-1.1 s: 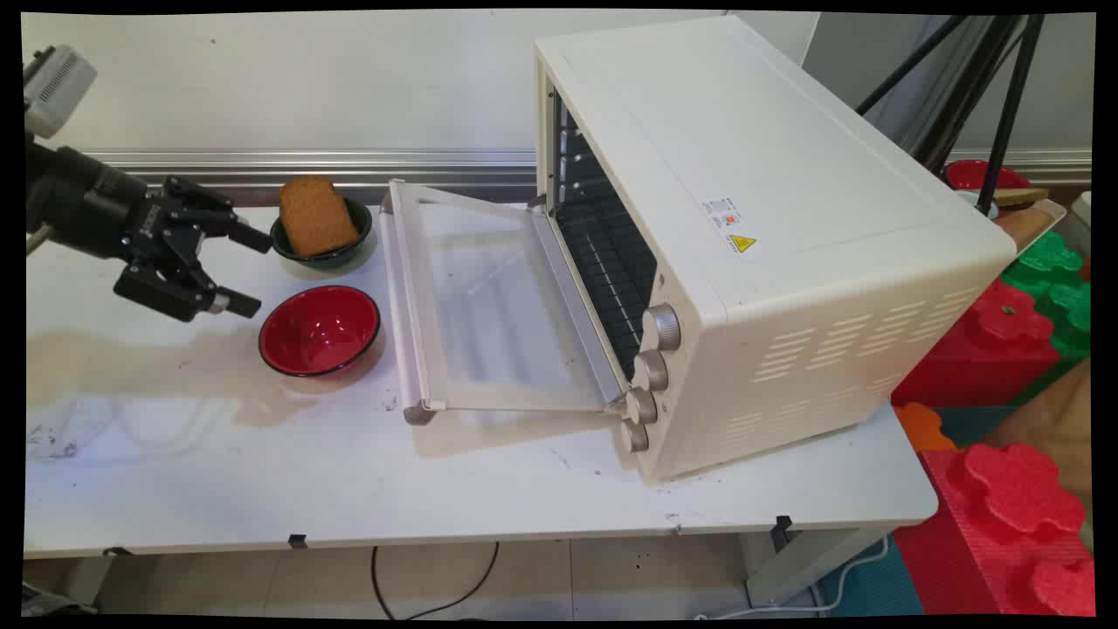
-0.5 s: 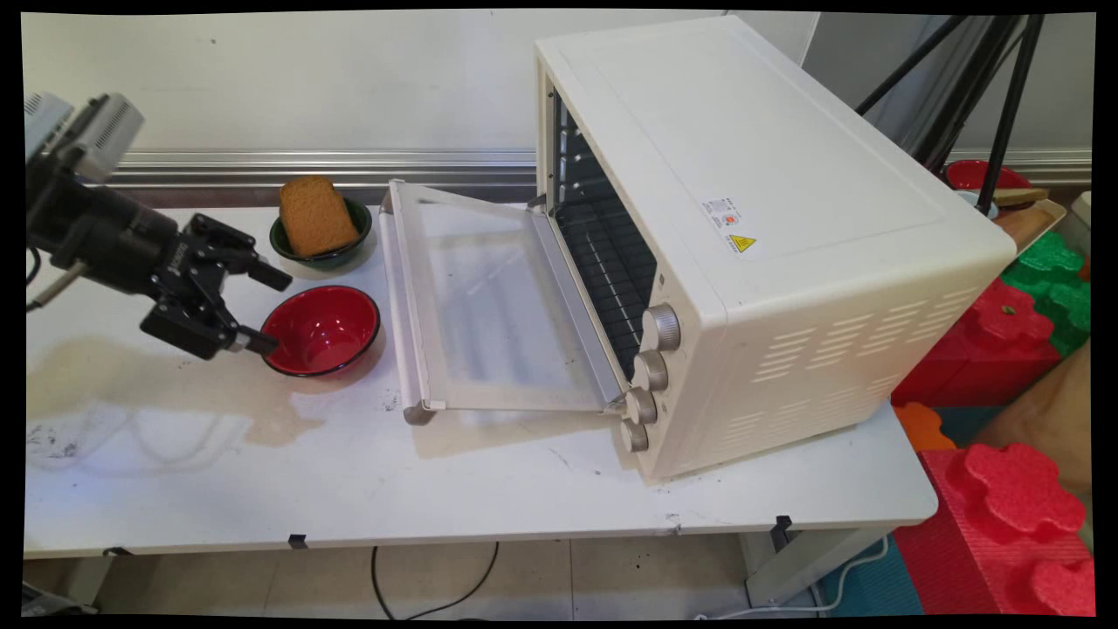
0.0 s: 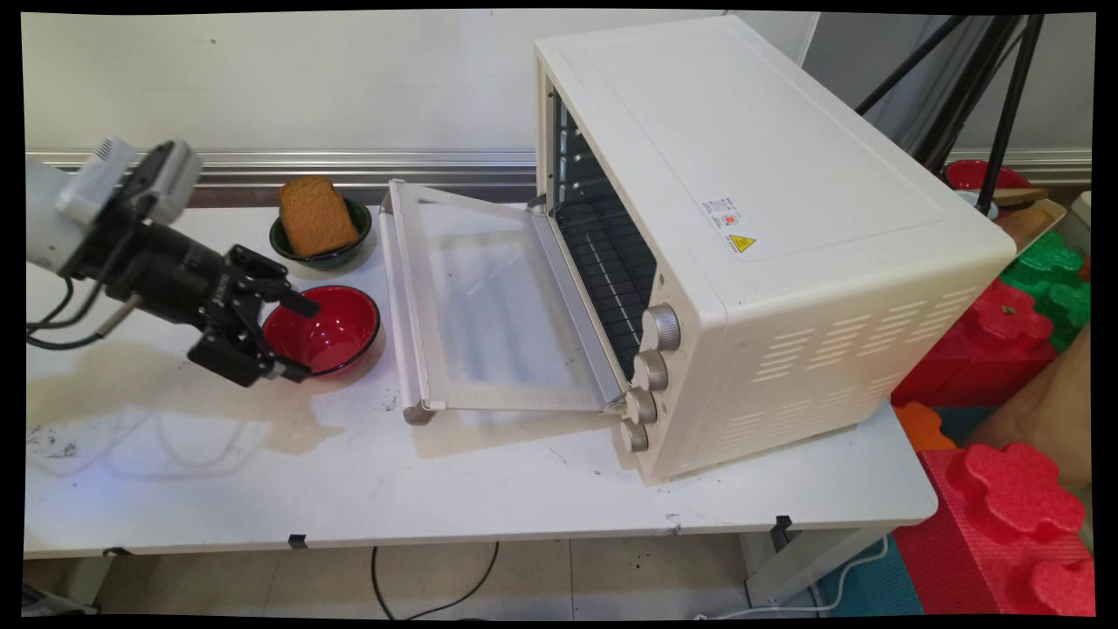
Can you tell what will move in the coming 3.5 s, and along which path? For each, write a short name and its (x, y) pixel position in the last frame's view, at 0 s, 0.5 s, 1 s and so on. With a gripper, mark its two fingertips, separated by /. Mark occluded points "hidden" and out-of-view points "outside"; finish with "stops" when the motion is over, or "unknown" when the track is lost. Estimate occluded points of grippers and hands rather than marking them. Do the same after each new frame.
glass toaster oven door: (487, 301) (487, 301) (487, 301) (487, 300) (489, 295) (494, 284) (511, 262) (555, 233)
black robot gripper: (316, 311)/(306, 374) (348, 336)/(340, 372) (379, 362)/(374, 370) (395, 357)/(392, 366) (402, 337)/(398, 346) (408, 306)/(407, 315) (435, 260)/(433, 268) (454, 215)/(451, 224)

